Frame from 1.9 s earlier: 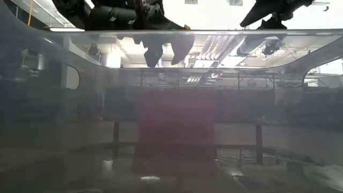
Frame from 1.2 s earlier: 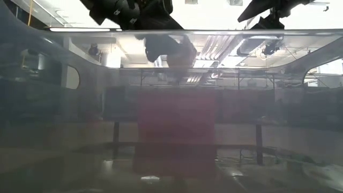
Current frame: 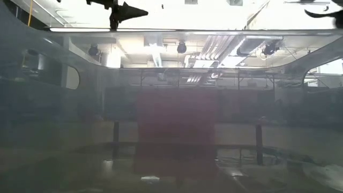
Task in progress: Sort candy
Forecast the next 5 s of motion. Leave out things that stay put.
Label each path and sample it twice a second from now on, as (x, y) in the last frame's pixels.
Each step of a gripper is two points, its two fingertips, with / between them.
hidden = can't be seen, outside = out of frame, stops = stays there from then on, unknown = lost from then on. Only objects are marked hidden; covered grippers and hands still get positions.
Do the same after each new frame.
yellow candy packet: hidden hidden hidden hidden hidden (184, 2) (182, 6) (176, 31) (177, 58) hidden hidden
robot's left gripper: (147, 13)/outside (145, 11)/outside (145, 11)/outside (144, 3)/outside outside outside outside outside outside (142, 0)/outside (101, 68)/(112, 66)
robot's right gripper: outside outside outside outside outside outside outside (185, 21)/(185, 21) (183, 45)/(184, 48) (187, 13)/(190, 27) (208, 20)/(214, 29)

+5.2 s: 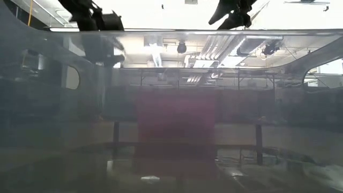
robot's left gripper: (97, 83)/(108, 83) (96, 105)/(108, 106) (90, 111)/(102, 113) (91, 117)/(92, 117) (105, 83)/(105, 83) (136, 34)/(136, 34) outside outside outside outside outside
robot's right gripper: (210, 24)/(216, 33) (211, 26)/(218, 34) (212, 26)/(218, 34) (212, 27)/(218, 35) (210, 26)/(217, 34) (209, 24)/(216, 32) (206, 20)/(212, 29) (205, 18)/(211, 27) (209, 22)/(214, 30) (215, 26)/(217, 34) (218, 12)/(220, 24)

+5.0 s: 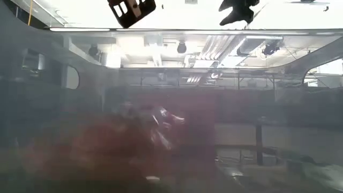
red Skittles packet: (107, 146) (117, 150) stops
red Skittles packet: hidden hidden hidden hidden hidden hidden hidden hidden (238, 79) (222, 57) (202, 29)
robot's left gripper: outside outside (148, 2)/outside (151, 11)/outside (153, 5)/outside (152, 1)/outside (152, 1)/outside (152, 1)/outside (152, 1)/outside outside outside
robot's right gripper: (218, 12)/(220, 24) outside/(228, 5) outside/(228, 4) outside/(228, 5) (240, 47)/(254, 51) (251, 93)/(265, 91) (251, 117)/(265, 114) (260, 119)/(261, 119) (242, 84)/(242, 84) (225, 63)/(225, 63) (203, 27)/(203, 27)

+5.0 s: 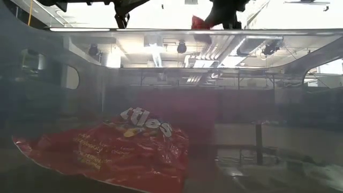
red Skittles packet: (117, 151) (117, 151) (117, 151) (117, 151) (117, 151) (117, 151) (117, 151) (92, 152) stops
red Skittles packet: (202, 29) hidden hidden hidden hidden (253, 4) (294, 2) (181, 132) stops
robot's left gripper: outside outside outside (152, 1)/outside (152, 1)/outside (152, 2)/outside (152, 3)/outside (152, 3)/outside outside (152, 4)/outside (152, 5)/outside
robot's right gripper: (203, 27)/(203, 27) outside outside outside outside outside outside/(244, 7) outside/(227, 18) (226, 2)/(219, 17) outside outside

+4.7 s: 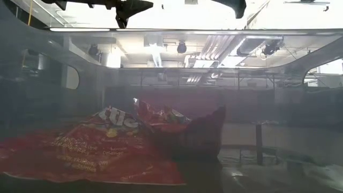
red Skittles packet: hidden hidden hidden hidden hidden hidden (145, 4) hidden hidden hidden (136, 6)
robot's left gripper: (152, 5)/outside (151, 16)/(153, 1) (110, 73)/(119, 72) (91, 111)/(101, 111) (93, 114)/(99, 114) (104, 110)/(104, 110) (132, 46)/(132, 46) outside outside outside outside

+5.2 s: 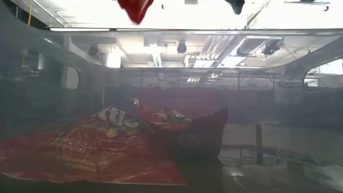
red Skittles packet: (182, 132) (190, 134) (193, 134) stops
red Skittles packet: (136, 6) (134, 98) (134, 116) stops
robot's left gripper: outside (132, 23)/(119, 13) (132, 16)/outside outside (143, 2)/outside (143, 2)/outside (143, 3)/outside (143, 6)/outside stops

